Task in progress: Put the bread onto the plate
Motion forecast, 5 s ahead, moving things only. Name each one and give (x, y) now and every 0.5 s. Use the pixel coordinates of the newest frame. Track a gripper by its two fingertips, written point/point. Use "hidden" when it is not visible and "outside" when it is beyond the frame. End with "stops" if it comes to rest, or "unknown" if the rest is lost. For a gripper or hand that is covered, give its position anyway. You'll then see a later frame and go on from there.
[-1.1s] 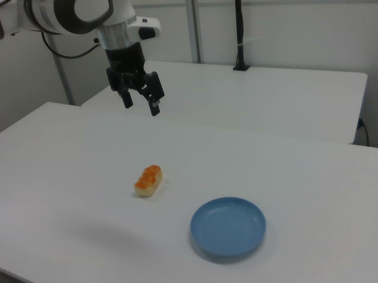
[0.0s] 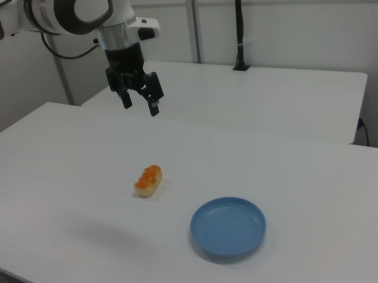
orange-topped bread roll: (149, 180) (149, 180) (149, 180) (149, 180) (149, 180) (149, 180) (149, 180) (149, 180) (149, 180) (147, 181) (164, 187)
gripper: (154, 114)/(130, 108) (155, 114)/(130, 108) (155, 114)/(130, 108) (155, 114)/(129, 108) (157, 116)/(129, 111) (161, 118)/(130, 117) (158, 140)/(128, 137) (147, 156)/(122, 150) (150, 174)/(128, 169) (154, 184)/(133, 179) (151, 180)/(145, 179)

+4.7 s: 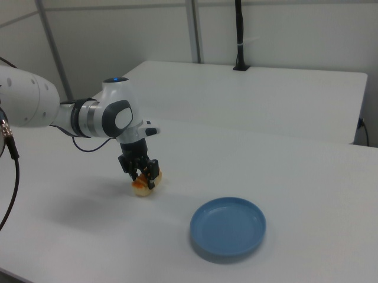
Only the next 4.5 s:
orange-topped bread roll: (147, 181) (175, 190) (202, 199) (230, 209) (229, 220) stops
gripper: (152, 188)/(137, 184) (160, 169)/(154, 167) (209, 184)/(201, 182) (233, 217)/(225, 216) (239, 226)/(219, 223) (247, 220)/(215, 215) (210, 149)/(183, 137) (163, 113)/(141, 101) (161, 112)/(134, 104) (158, 111)/(131, 105)

